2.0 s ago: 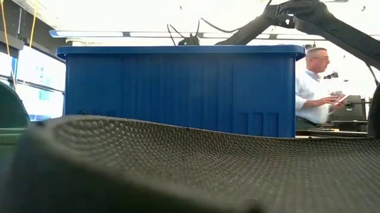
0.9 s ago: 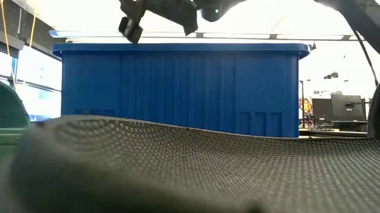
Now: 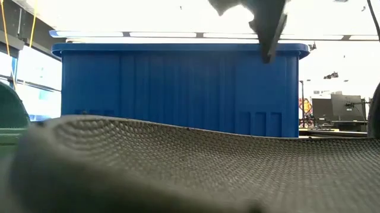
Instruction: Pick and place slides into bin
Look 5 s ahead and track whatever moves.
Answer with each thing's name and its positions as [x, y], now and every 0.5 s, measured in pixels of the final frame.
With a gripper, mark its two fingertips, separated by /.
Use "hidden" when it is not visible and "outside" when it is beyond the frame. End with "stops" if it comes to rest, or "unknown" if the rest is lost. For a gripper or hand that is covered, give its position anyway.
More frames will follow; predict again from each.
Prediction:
robot's left gripper: outside outside outside outside [6, 33]/outside [3, 92]/outside outside outside outside outside outside
robot's right gripper: [264, 58]/[266, 64] [314, 1]/[317, 21] [347, 36]/[345, 51] [316, 45]/[319, 58] [317, 44]/[319, 57] [312, 44]/[314, 57] [306, 44]/[308, 56] [306, 44]/[308, 56] [306, 44]/[308, 56] [302, 43]/[305, 56] [292, 42]/[296, 55]

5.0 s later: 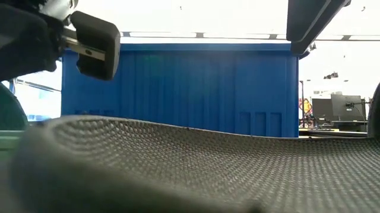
green slide sandal: [34, 131] [62, 27] hidden hidden hidden hidden hidden hidden hidden hidden hidden
black slide sandal: [196, 167] [196, 167] [196, 167] [196, 167] [196, 167] [196, 167] [201, 167] [213, 168] [224, 168] [232, 169] [232, 169]
robot's left gripper: outside outside outside [194, 21]/[194, 21] [174, 88]/[174, 88] [175, 90]/[174, 88] [201, 63]/[201, 60] [205, 77]/[204, 74] [211, 12]/[209, 8] [214, 5]/[212, 1] [212, 14]/[210, 11]
robot's right gripper: [292, 42]/[296, 55] [292, 42]/[296, 54] [290, 40]/[294, 53] [277, 39]/[282, 52] [271, 36]/[275, 48] outside/[265, 19] [303, 116]/[266, 108] outside/[320, 116] [329, 50]/[281, 41] outside outside

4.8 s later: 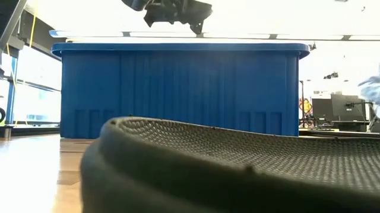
black slide sandal: [232, 169] [232, 169] [237, 161] [261, 123] [286, 85] [274, 65] [281, 102] [291, 142] [290, 143] [274, 144] [251, 140]
robot's left gripper: [212, 11]/[210, 8] [213, 18]/[210, 15] [213, 18]/[210, 15] [213, 18]/[211, 15] [213, 18]/[210, 14] outside outside outside outside stops
robot's right gripper: outside outside outside outside outside outside outside outside outside/[348, 96] [324, 151]/[308, 130] [301, 124]/[290, 106]

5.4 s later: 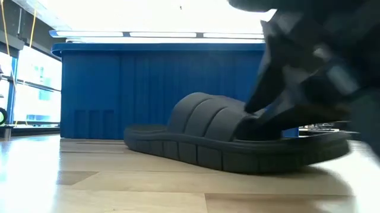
black slide sandal: [232, 136] [184, 129] [189, 112] hidden hidden hidden hidden hidden hidden hidden hidden
robot's right gripper: [252, 134]/[248, 117] [216, 121]/[217, 109] [211, 90]/[212, 90] outside outside [201, 33]/[201, 33] [156, 66]/[156, 66] [157, 73]/[158, 72] [152, 54]/[152, 54] [153, 38]/[153, 38] [147, 13]/[147, 13]

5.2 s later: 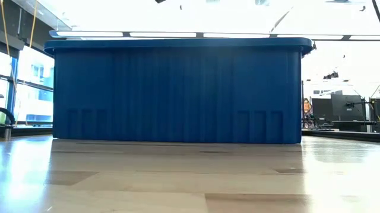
robot's right gripper: [154, 0]/[154, 0] outside [183, 5]/[183, 5] [181, 20]/[181, 20] [180, 29]/[180, 29] [179, 29]/[179, 29] [178, 28]/[178, 28] [177, 28]/[177, 28] [179, 17]/[179, 17] [179, 13]/[179, 13] [179, 13]/[179, 13]

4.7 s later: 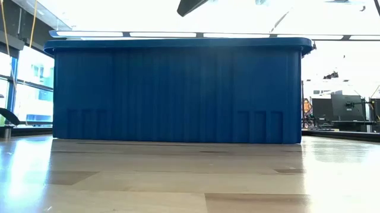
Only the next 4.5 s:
robot's right gripper: [179, 13]/[179, 13] [179, 13]/[179, 13] [179, 13]/[179, 13] [179, 13]/[179, 13] [178, 12]/[178, 12] [176, 10]/[176, 10] [175, 9]/[175, 9] stops

